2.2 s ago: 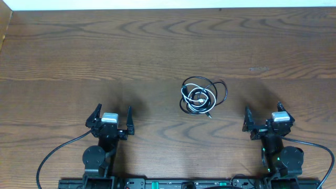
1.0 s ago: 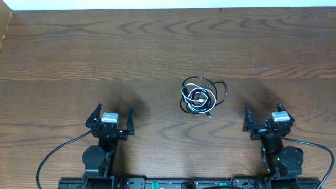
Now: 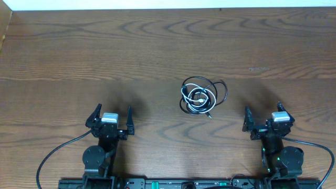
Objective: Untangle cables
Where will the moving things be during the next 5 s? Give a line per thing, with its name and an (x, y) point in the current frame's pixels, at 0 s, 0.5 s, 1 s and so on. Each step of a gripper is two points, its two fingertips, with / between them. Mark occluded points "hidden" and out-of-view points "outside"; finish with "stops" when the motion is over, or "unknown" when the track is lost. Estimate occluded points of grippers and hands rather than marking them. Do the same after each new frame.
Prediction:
robot's left gripper: (102, 105)/(130, 108) (102, 105)/(130, 108) (102, 105)/(130, 108) (102, 105)/(130, 108) (102, 103)/(130, 107) (103, 102)/(131, 107) (104, 104)/(132, 109) (104, 104)/(132, 109) (105, 106)/(132, 110) (109, 104)/(135, 106) (122, 113)/(144, 111)
robot's right gripper: (247, 107)/(276, 104) (247, 107)/(276, 104) (247, 107)/(276, 104) (247, 107)/(276, 104) (247, 107)/(276, 104) (247, 107)/(276, 104) (248, 107)/(278, 103) (252, 104)/(283, 101) (253, 105)/(283, 105) (252, 99)/(282, 99) (236, 92)/(263, 87)

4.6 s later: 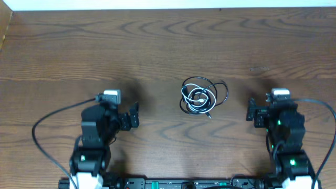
black cable: (202, 97) (202, 97) (202, 97) (202, 97) (202, 97) (204, 99) (205, 103) (204, 103) (203, 102) (203, 101) (206, 96)
white cable: (198, 98) (198, 98) (198, 98) (198, 98) (199, 98) (206, 97) (210, 99) (209, 99) (207, 100) (204, 97) (203, 85)
robot's left gripper: (113, 101)/(138, 103) (121, 111)/(144, 109) (125, 95)/(146, 88) (167, 97)/(189, 96) (178, 104)/(196, 105) (186, 100)/(192, 100) (192, 95)/(197, 96) (189, 97)/(196, 98) (186, 99)/(196, 100) (185, 99)/(196, 101) (190, 95)/(200, 97)
robot's right gripper: (250, 98)/(280, 97) (231, 91)/(257, 84) (227, 88)/(251, 82) (227, 86)/(250, 82) (227, 85)/(250, 82) (227, 85)/(250, 82) (216, 94)/(232, 92) (214, 103)/(224, 102) (212, 100)/(221, 99) (212, 100)/(212, 100) (212, 77)/(212, 77)

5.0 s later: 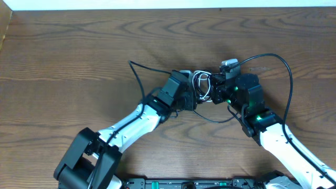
black cable: (206, 96) (205, 100) (204, 102) (196, 102) (198, 106) (200, 111) (199, 113) (199, 115) (199, 118) stops
white cable: (203, 85) (202, 87) (200, 89) (195, 92) (200, 91) (201, 99) (199, 101) (199, 102) (198, 103) (199, 99) (198, 97)
robot's left gripper: (190, 95)/(200, 97) (191, 85)/(200, 86) (192, 89)/(195, 89) (178, 89)/(178, 89) (186, 89)/(187, 89) (194, 96)/(195, 97) (192, 96)/(192, 97) (192, 100)/(193, 100) (194, 100)/(195, 100) (182, 92)/(183, 92) (185, 94)/(186, 95)
robot's right gripper: (212, 77)/(212, 77) (209, 78)/(209, 78) (207, 78)/(207, 78) (236, 97)/(236, 97) (208, 77)/(215, 75) (196, 94)/(203, 85) (200, 101)/(207, 91) (202, 98)/(209, 86) (203, 96)/(203, 96) (235, 90)/(235, 90) (209, 90)/(218, 83)

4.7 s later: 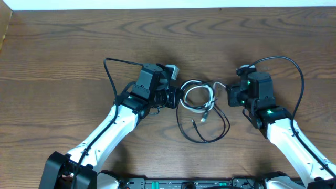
black cable: (202, 115) (200, 118) (198, 120) (198, 120) (200, 122) (204, 127) (198, 121) (198, 121) (203, 115) (207, 110) (208, 114)
white cable: (200, 96) (197, 98) (194, 99) (193, 100) (196, 101) (202, 102) (198, 102) (196, 101) (200, 93) (205, 87) (197, 102)
robot's left gripper: (183, 93)/(184, 93) (191, 96)/(192, 96) (173, 88)/(188, 93) (166, 87)/(185, 91) (173, 91)/(184, 94) (186, 100)/(187, 100) (186, 86)/(187, 86) (192, 88)/(193, 89) (198, 90)/(199, 91) (186, 88)/(192, 91) (176, 80)/(187, 84)
robot's right gripper: (227, 86)/(236, 85) (204, 95)/(211, 86) (215, 98)/(226, 90) (216, 98)/(228, 90) (216, 98)/(228, 90) (216, 98)/(228, 90) (214, 98)/(226, 89) (200, 101)/(208, 87) (212, 86)/(212, 86) (212, 51)/(212, 51) (206, 60)/(206, 60)

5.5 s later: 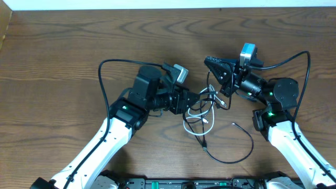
black cable: (214, 120) (215, 120) (215, 119) (205, 115) (200, 117) (208, 123) (215, 118) (215, 107) (209, 101) (202, 97) (196, 102)
white cable: (202, 111) (202, 107) (201, 107) (191, 100) (184, 98) (191, 104) (201, 103) (211, 95) (214, 89) (215, 83) (210, 88)
robot's left gripper: (190, 90)/(200, 97) (186, 102)/(194, 105) (193, 100)/(194, 100) (177, 88)/(178, 88) (176, 86)/(176, 86) (201, 96)/(201, 96) (200, 98)/(200, 99) (157, 84)/(157, 84) (89, 76)/(90, 75) (126, 75)/(140, 70) (177, 81)/(190, 84)
robot's right gripper: (206, 60)/(206, 60) (206, 60)/(206, 60) (206, 60)/(206, 60) (226, 90)/(226, 90) (237, 82)/(245, 83) (201, 92)/(209, 82) (223, 78)/(223, 78) (257, 84)/(257, 84) (302, 106)/(302, 106) (246, 74)/(246, 74) (223, 81)/(223, 81)

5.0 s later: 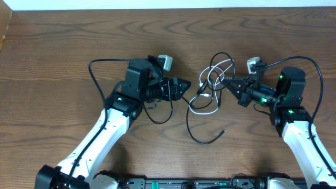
black cable: (196, 102) (194, 107) (192, 113) (191, 119) (191, 119) (190, 117) (189, 112) (188, 108) (190, 121) (187, 114) (189, 112)
white cable: (210, 88) (205, 92) (202, 99) (200, 104) (200, 104) (195, 104) (187, 103) (179, 102) (180, 115) (178, 109) (178, 107)
robot's left gripper: (177, 81)/(190, 84) (183, 80)/(196, 84) (186, 76)/(198, 81) (195, 80)/(204, 87) (204, 84)/(211, 91) (185, 78)/(185, 79) (183, 81)/(183, 81) (202, 70)/(202, 70) (177, 88)/(178, 88) (173, 78)/(173, 78) (188, 73)/(189, 73)
robot's right gripper: (223, 81)/(223, 81) (215, 89)/(215, 89) (203, 105)/(203, 105) (201, 107)/(201, 107) (201, 107)/(201, 107) (202, 92)/(202, 92) (244, 90)/(250, 91) (198, 100)/(204, 94) (199, 105)/(206, 98) (192, 114)/(197, 105) (191, 117)/(194, 107)

